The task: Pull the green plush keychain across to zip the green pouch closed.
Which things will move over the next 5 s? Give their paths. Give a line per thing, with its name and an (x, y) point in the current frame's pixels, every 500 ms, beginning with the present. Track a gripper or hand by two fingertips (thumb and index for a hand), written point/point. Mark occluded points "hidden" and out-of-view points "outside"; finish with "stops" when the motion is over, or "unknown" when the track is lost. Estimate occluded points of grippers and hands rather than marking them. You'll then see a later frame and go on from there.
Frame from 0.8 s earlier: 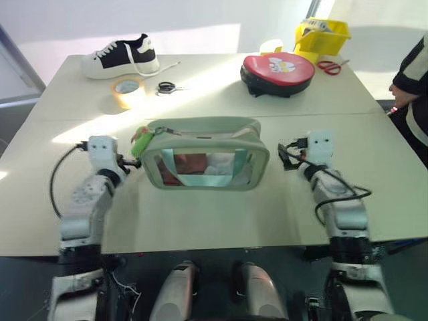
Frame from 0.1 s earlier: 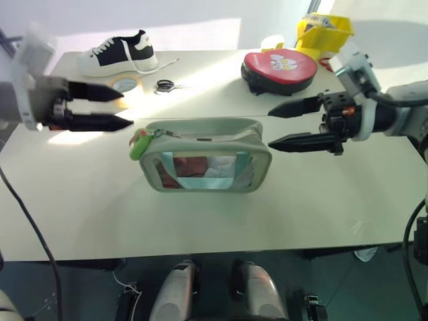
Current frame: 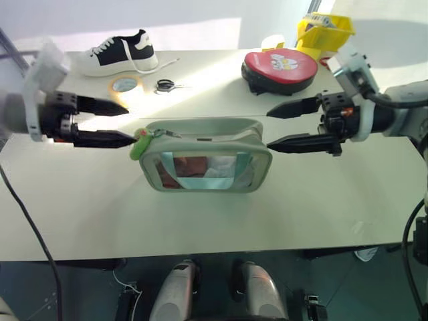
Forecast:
green zippered pouch: (205, 154) (205, 154) (203, 146) (198, 129) (200, 124) (200, 125) (200, 125) (199, 125) (199, 125) (201, 125) (203, 125)
green plush keychain: (140, 144) (140, 144) (143, 122) (142, 114) (144, 110) (145, 108) (150, 95) (168, 82) (185, 94) (187, 95) (190, 97)
left gripper: (130, 112)/(138, 140) (133, 105)/(140, 138) (129, 104)/(139, 136) (126, 99)/(139, 131) (114, 101)/(130, 129) (126, 105)/(141, 123) (140, 96)/(150, 104) (158, 81)/(164, 94) (162, 100)/(173, 121) (155, 124)/(163, 132) (160, 128)/(163, 130)
right gripper: (266, 115)/(266, 146) (230, 121)/(229, 156) (222, 122)/(216, 137) (214, 117)/(210, 125) (223, 92)/(225, 120) (231, 105)/(229, 121) (236, 113)/(230, 121) (235, 113)/(229, 121) (233, 113)/(228, 121) (235, 108)/(230, 120) (216, 97)/(213, 115)
human hand: outside outside (382, 104)/(389, 116) (375, 102)/(382, 114) (386, 105)/(389, 117) (387, 103)/(391, 114) (389, 103)/(392, 113) (389, 104)/(391, 115) (390, 104)/(392, 116) (394, 106)/(396, 118) (394, 106)/(396, 117)

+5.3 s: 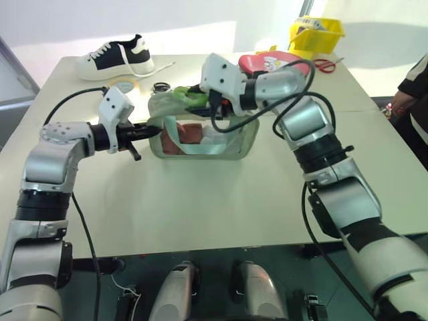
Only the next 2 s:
green plush keychain: (191, 97) (206, 78) (277, 99) (261, 133) (265, 134)
left gripper: (160, 128)/(163, 130) (160, 130)/(164, 132) (160, 130)/(163, 133) (155, 128)/(162, 135) (146, 118)/(166, 141)
right gripper: (187, 90)/(185, 110) (209, 77)/(205, 85) (279, 101)/(278, 107) (262, 123)/(254, 134) (289, 92)/(268, 116)

